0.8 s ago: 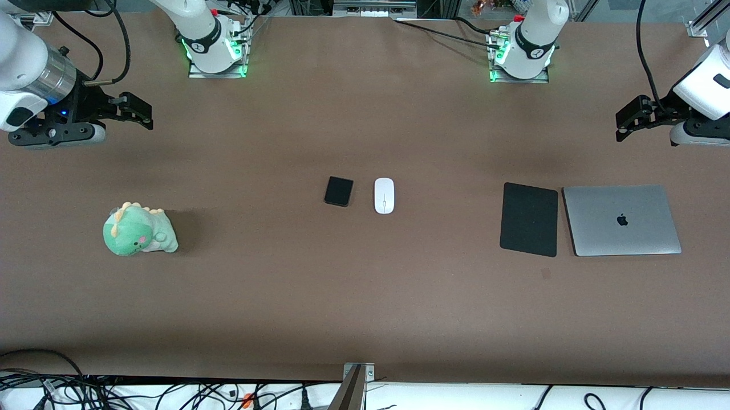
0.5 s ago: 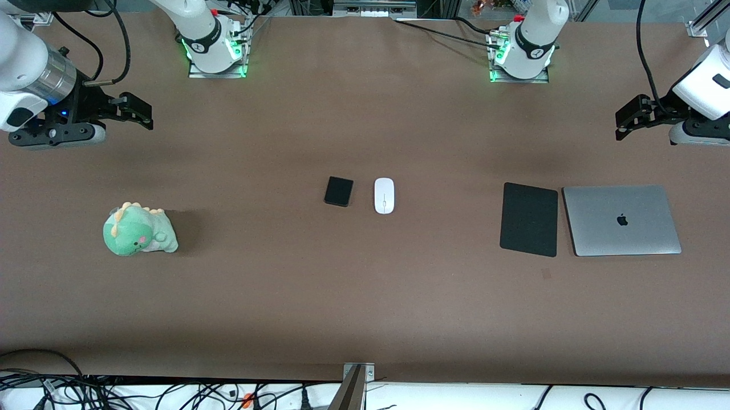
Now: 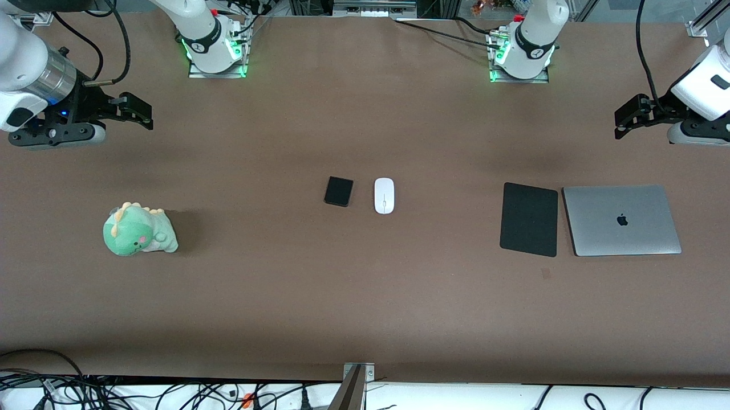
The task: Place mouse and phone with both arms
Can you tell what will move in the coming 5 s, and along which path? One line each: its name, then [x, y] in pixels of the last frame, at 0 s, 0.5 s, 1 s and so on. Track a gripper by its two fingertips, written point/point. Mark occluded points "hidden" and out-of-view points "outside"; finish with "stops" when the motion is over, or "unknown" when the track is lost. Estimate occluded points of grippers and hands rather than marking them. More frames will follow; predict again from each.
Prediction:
white computer mouse: [384, 195] [384, 195] [384, 195] [384, 195] [384, 195] [384, 195] [384, 196] [416, 200] [451, 205] hidden [538, 215]
robot's left gripper: [617, 135]/[667, 139] [584, 142]/[629, 148] [512, 171]/[549, 182] [424, 182]/[458, 189] [371, 185]/[402, 188] [370, 189]/[399, 193] [371, 191]/[396, 195] [388, 196]/[407, 198] [465, 200]/[488, 201] [533, 202]/[555, 207] [532, 211]/[553, 216]
robot's right gripper: [107, 130]/[150, 126] [107, 131]/[149, 126] [106, 131]/[149, 127] [107, 131]/[149, 127] [106, 132]/[149, 128] [99, 132]/[142, 129] [98, 132]/[141, 129] [111, 138]/[154, 134] [166, 162]/[205, 161] [262, 175]/[294, 180] [317, 177]/[345, 185]

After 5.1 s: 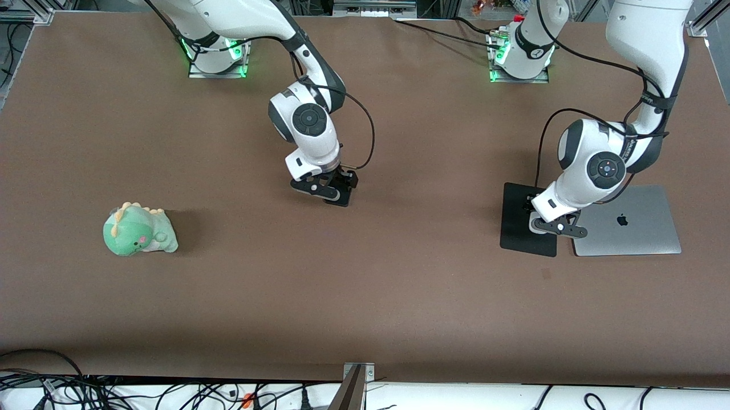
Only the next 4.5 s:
small black folded phone: [339, 191] [339, 191] [337, 192] [299, 203] [260, 214] [224, 227] stops
robot's left gripper: [529, 210]/[548, 215] [523, 212]/[545, 217] [542, 208]/[575, 214] [575, 172]/[615, 178] [595, 137]/[641, 141] [601, 132]/[648, 135] stops
robot's right gripper: [319, 179]/[347, 187] [327, 182]/[354, 188] [327, 183]/[354, 189] [322, 188]/[345, 192] [257, 206]/[284, 206] [211, 219]/[237, 217] [211, 224]/[236, 222] [200, 207]/[233, 206] [140, 154]/[178, 153] [97, 134]/[137, 131]

